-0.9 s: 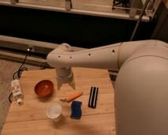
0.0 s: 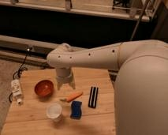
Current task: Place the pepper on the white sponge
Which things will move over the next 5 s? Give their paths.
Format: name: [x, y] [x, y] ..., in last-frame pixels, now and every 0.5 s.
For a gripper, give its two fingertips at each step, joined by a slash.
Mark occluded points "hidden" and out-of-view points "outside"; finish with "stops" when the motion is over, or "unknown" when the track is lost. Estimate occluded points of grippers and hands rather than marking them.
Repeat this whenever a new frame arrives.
robot's right gripper: [58, 89]/[75, 87] [58, 89]/[75, 87] [58, 89]/[75, 87] [60, 94]/[76, 93] [64, 97]/[78, 97] [66, 95]/[80, 97] [67, 95]/[80, 98] [68, 96]/[78, 98] [72, 98]/[73, 98] [70, 95]/[71, 95] [71, 95]/[72, 95]

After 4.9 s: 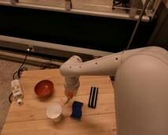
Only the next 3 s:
orange toy carrot: [70, 95] [72, 104] [73, 113] [75, 116] stops
robot's right gripper: [70, 94]/[72, 94] [74, 104]/[75, 104] [74, 112]/[75, 112] [76, 115]/[78, 115] [70, 113]/[83, 114] [67, 112]/[86, 113] [67, 111]/[85, 112]

